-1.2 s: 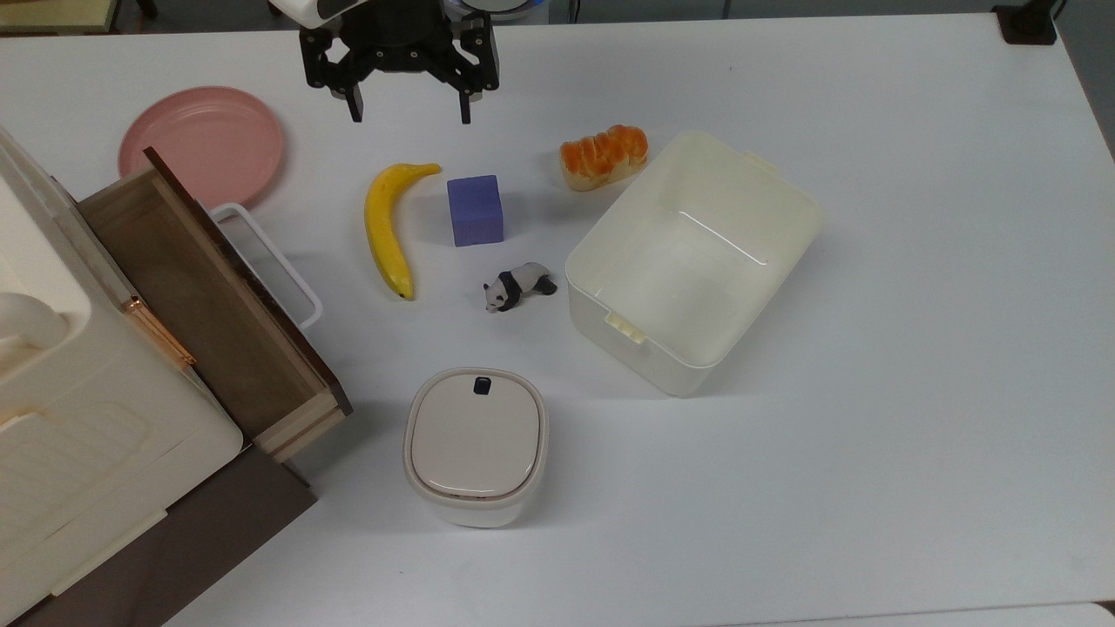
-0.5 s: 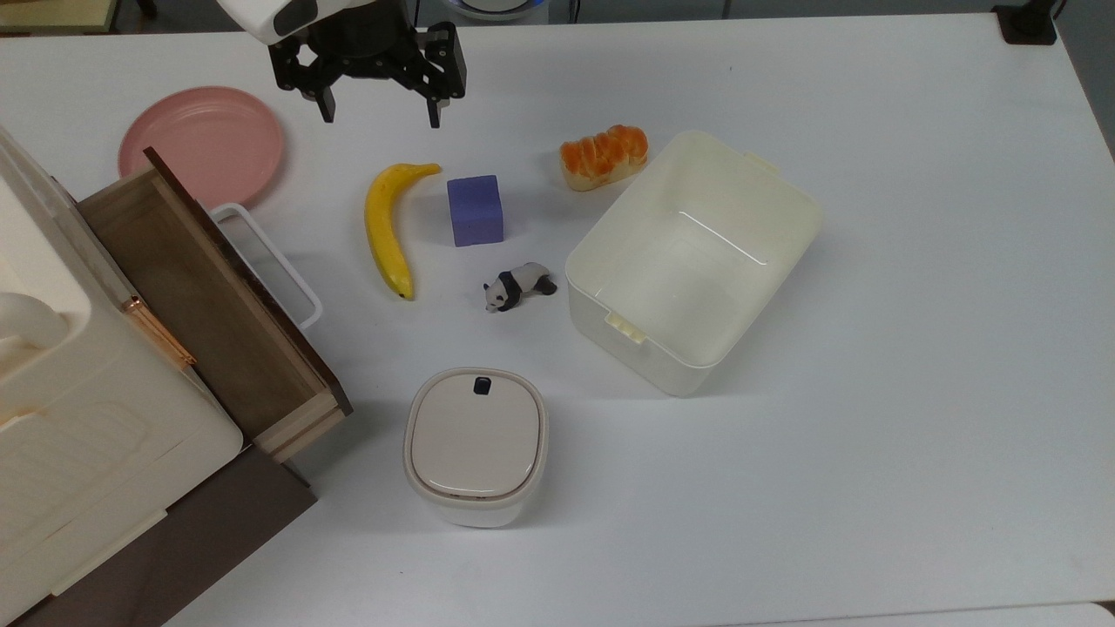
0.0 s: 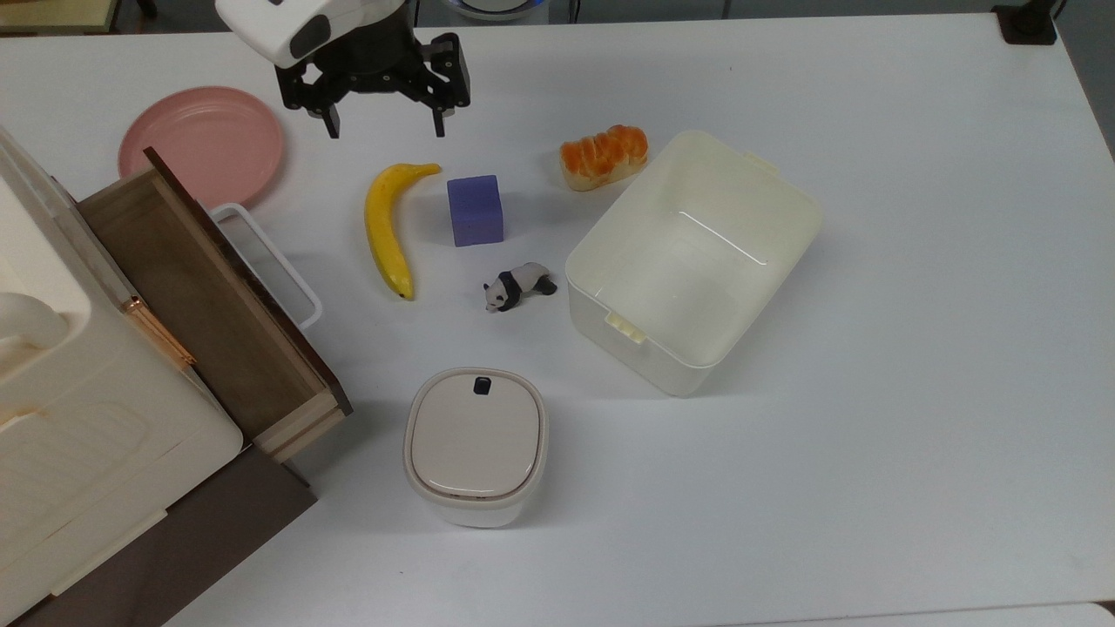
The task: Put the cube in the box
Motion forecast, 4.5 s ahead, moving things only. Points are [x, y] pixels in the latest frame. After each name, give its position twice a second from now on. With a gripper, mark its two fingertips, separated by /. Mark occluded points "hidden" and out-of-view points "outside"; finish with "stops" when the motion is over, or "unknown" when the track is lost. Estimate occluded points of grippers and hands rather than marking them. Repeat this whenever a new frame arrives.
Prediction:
purple cube: [476, 211] [476, 211] [476, 211] [476, 211] [479, 212] [487, 199] [543, 164] [686, 214] [695, 321] [693, 319]
gripper: [340, 130]/[436, 128] [412, 138]/[501, 117] [436, 120]/[514, 87] [449, 169]/[524, 148] [442, 210]/[511, 195] [460, 222]/[502, 214] [500, 159]/[553, 148] [673, 206]/[742, 198] [592, 194]/[681, 195] [418, 174]/[511, 186]

